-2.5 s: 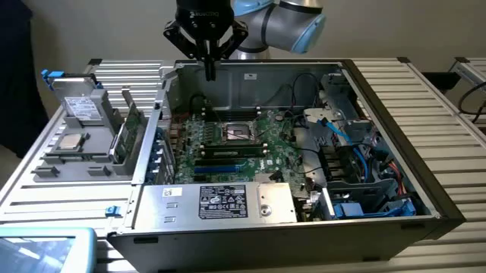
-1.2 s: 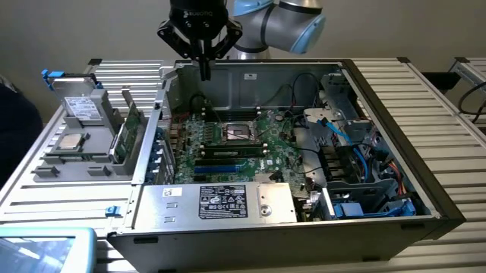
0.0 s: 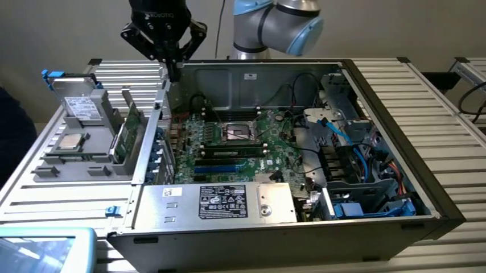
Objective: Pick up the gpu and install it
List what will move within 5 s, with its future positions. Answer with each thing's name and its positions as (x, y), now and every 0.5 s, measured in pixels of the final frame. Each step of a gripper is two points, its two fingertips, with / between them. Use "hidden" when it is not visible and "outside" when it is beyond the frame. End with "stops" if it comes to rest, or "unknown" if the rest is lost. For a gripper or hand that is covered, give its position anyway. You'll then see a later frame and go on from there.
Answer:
gripper: (177, 78)/(176, 78) (164, 79)/(163, 79) (151, 80)/(150, 80) (139, 83)/(138, 83) (126, 85)/(125, 85) (113, 86)/(113, 86) (101, 87)/(100, 87) (89, 89)/(88, 89) stops

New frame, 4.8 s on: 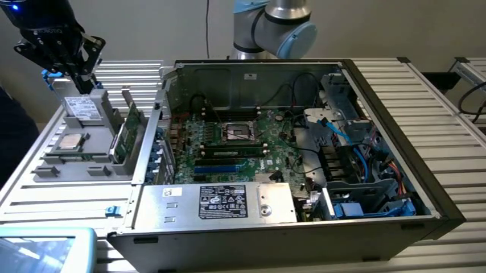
gripper: (88, 90)/(87, 90) (88, 91)/(87, 91) (94, 90)/(81, 91) (97, 91)/(78, 91) (99, 95)/(80, 95) (102, 98)/(83, 98) (105, 100)/(86, 100) (109, 102)/(91, 102) (112, 103)/(95, 103) (114, 107)/(97, 107) (115, 110)/(98, 110)

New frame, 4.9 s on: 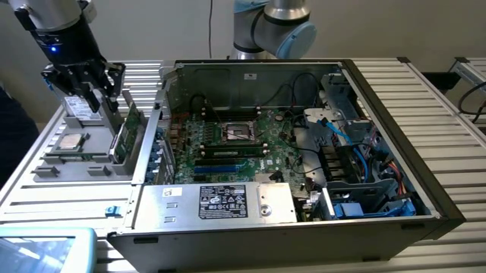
gripper: (115, 109)/(98, 110) (117, 112)/(100, 112) (118, 115)/(101, 115) (119, 118)/(103, 118) (121, 121)/(105, 121) (123, 124)/(107, 124) (124, 127)/(108, 127) (126, 130)/(110, 130) (128, 133)/(113, 133) (130, 135)/(115, 135) (131, 137)/(116, 137)

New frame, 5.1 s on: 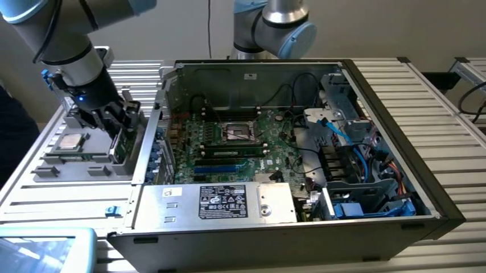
green graphics card: (126, 135) (126, 135) (126, 135) (126, 135) (126, 135) (125, 134) (124, 132) (121, 128) (118, 124) (114, 118) (112, 112)
gripper: (132, 137)/(117, 137) (132, 137)/(118, 137) (133, 138)/(119, 138) (134, 138)/(119, 138) (130, 138)/(122, 138) (130, 138)/(122, 138) (129, 135)/(120, 135) (126, 130)/(118, 130) (123, 125)/(115, 125) (120, 121)/(111, 121) (116, 114)/(107, 114)

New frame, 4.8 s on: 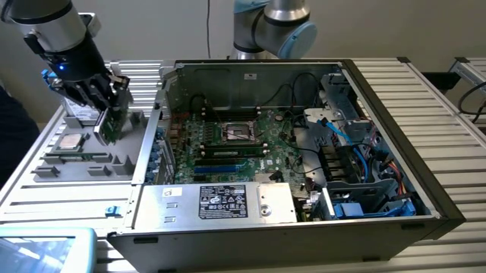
green graphics card: (112, 115) (111, 108) (110, 101) (108, 94) (109, 88) (117, 83) (125, 79) (133, 74) (141, 70) (154, 70) (167, 71)
gripper: (118, 117)/(109, 117) (114, 110)/(105, 110) (112, 102)/(102, 102) (112, 94)/(102, 94) (114, 84)/(104, 84) (118, 74)/(107, 74) (122, 68)/(111, 68) (133, 65)/(122, 65) (147, 65)/(136, 65) (160, 65)/(149, 65) (173, 66)/(162, 65)

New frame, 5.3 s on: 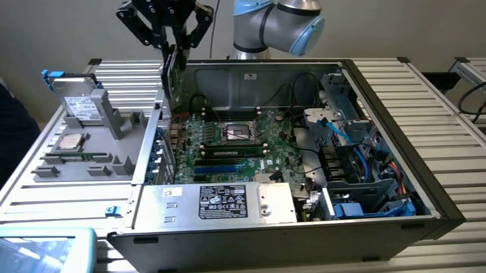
green graphics card: (175, 71) (188, 72) (202, 73) (216, 73) (230, 74) (242, 75) (249, 76) (255, 77) (259, 78) (263, 78) (266, 79)
gripper: (181, 66)/(170, 66) (195, 66)/(184, 66) (208, 67)/(198, 67) (222, 69)/(211, 69) (235, 71)/(224, 71) (246, 73)/(236, 72) (252, 74)/(242, 74) (258, 75)/(247, 75) (266, 76)/(255, 76) stops

